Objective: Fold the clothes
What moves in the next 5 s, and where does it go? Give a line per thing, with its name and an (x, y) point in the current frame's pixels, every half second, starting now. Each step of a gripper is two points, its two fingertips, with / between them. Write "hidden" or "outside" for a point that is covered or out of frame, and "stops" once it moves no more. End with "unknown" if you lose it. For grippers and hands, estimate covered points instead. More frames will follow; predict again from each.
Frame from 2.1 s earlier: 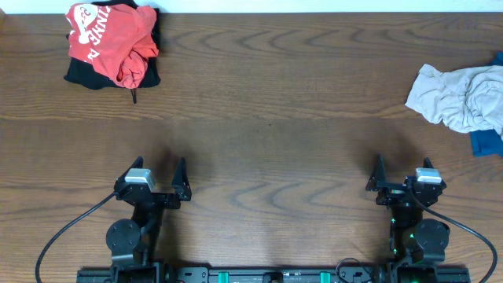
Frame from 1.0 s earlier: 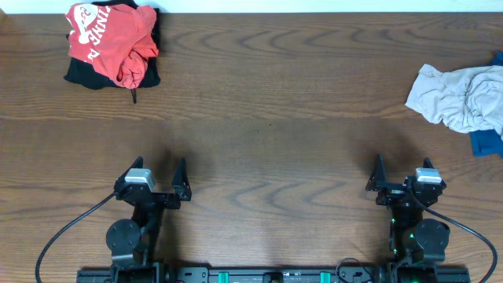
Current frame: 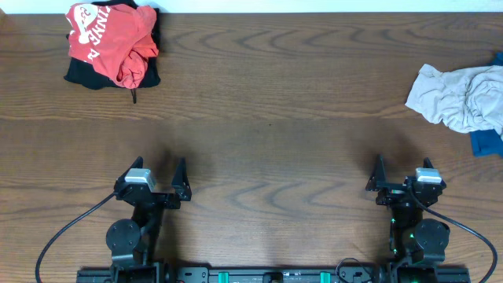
robot's right gripper: (379, 155)/(423, 158) (379, 155)/(423, 158) (380, 153)/(424, 156) (371, 160)/(408, 144) (391, 129)/(443, 122) (433, 49)/(482, 60) (484, 33)/outside outside (497, 103)/outside (495, 105)/outside outside

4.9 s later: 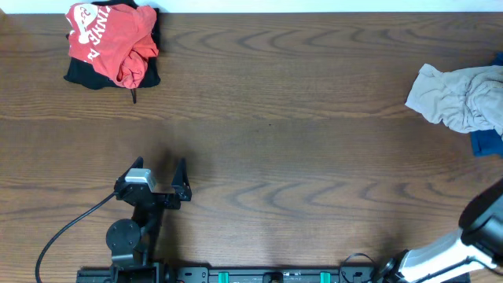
light gray t-shirt: (465, 97) (465, 97) (465, 97) (465, 97) (427, 76) (382, 72) (350, 89) (325, 111) (329, 118) stops
robot's left gripper: (145, 160)/(184, 164) (145, 160)/(184, 164) (145, 160)/(184, 164) (145, 160)/(184, 164) (145, 160)/(184, 164) (145, 160)/(184, 164) (145, 160)/(184, 164) (145, 160)/(184, 164) (157, 160)/(194, 168) (191, 166)/(221, 193) (207, 134)/(227, 172)
robot's right gripper: outside outside outside outside (480, 2)/(480, 2) (381, 3)/(381, 3) (343, 25)/(344, 25) (362, 53)/(377, 54) (347, 73)/(376, 72) (333, 83)/(376, 81) (334, 84)/(377, 83)

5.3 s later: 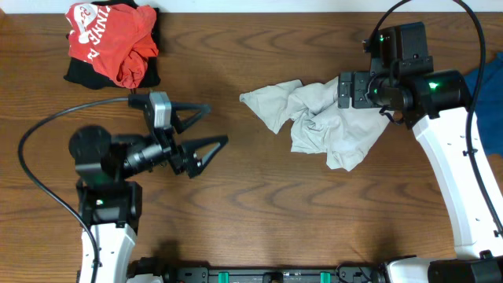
robot's left gripper: (208, 113)/(224, 147) (132, 87)/(175, 89) (186, 88)/(228, 97) (240, 107)/(273, 119) (263, 113)/(294, 128) (267, 111)/(295, 128) (279, 119)/(280, 119) (264, 113)/(265, 113) (244, 108)/(271, 123) (260, 123)/(284, 138) (272, 130)/(275, 132)
robot's right gripper: (339, 88)/(383, 87) (355, 83)/(399, 86) (373, 79)/(416, 90) (388, 83)/(431, 97) (388, 83)/(430, 98) (386, 87)/(428, 101) (393, 97)/(417, 106) (379, 109)/(403, 118) (345, 125)/(379, 135) (343, 127)/(376, 138) (349, 130)/(372, 138)

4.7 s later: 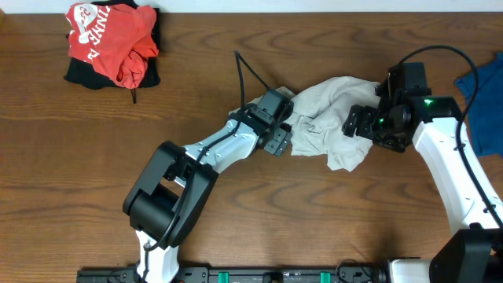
light gray t-shirt: (330, 119) (330, 119) (330, 119) (329, 118) (323, 120) (319, 132) (315, 140) (309, 137) (304, 135) (303, 121) (303, 105)
robot's left gripper: (261, 124)/(284, 140) (273, 130)/(273, 131) (273, 131)/(273, 131) (269, 133)/(270, 134) (253, 116)/(254, 116) (225, 116)/(226, 116) (205, 128)/(206, 129) (176, 132)/(177, 133) (173, 125)/(174, 126) (213, 62)/(214, 62) (195, 57)/(228, 59)
robot's right gripper: (344, 127)/(376, 138) (349, 137)/(369, 144) (338, 146)/(352, 153) (347, 144)/(347, 144) (368, 118)/(368, 118) (393, 110)/(393, 110) (414, 113)/(414, 113) (432, 110)/(432, 110) (425, 105)/(425, 105) (409, 58)/(409, 58) (371, 42)/(411, 58)

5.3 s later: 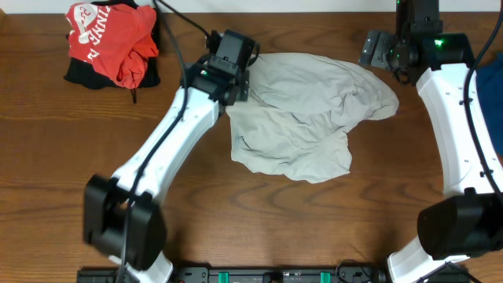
light gray t-shirt: (298, 109) (298, 109) (298, 109) (298, 109) (298, 109) (292, 111) (262, 121) (243, 128) stops
robot's left gripper: (198, 80)/(236, 85) (227, 138)/(264, 137) (237, 146)/(271, 143) (236, 153)/(269, 149) (238, 154)/(267, 150) (244, 156)/(250, 155) (192, 151)/(194, 150) (138, 134)/(157, 127) (178, 151)/(203, 144) (175, 145)/(204, 139) (174, 180)/(202, 169)
robot's right gripper: (368, 51)/(410, 61) (361, 64)/(404, 70) (361, 68)/(403, 73) (359, 72)/(402, 77) (359, 73)/(402, 78) (359, 74)/(402, 79) (359, 74)/(402, 79) (359, 77)/(402, 82) (325, 93)/(364, 85) (318, 97)/(356, 86) (315, 92)/(352, 81)

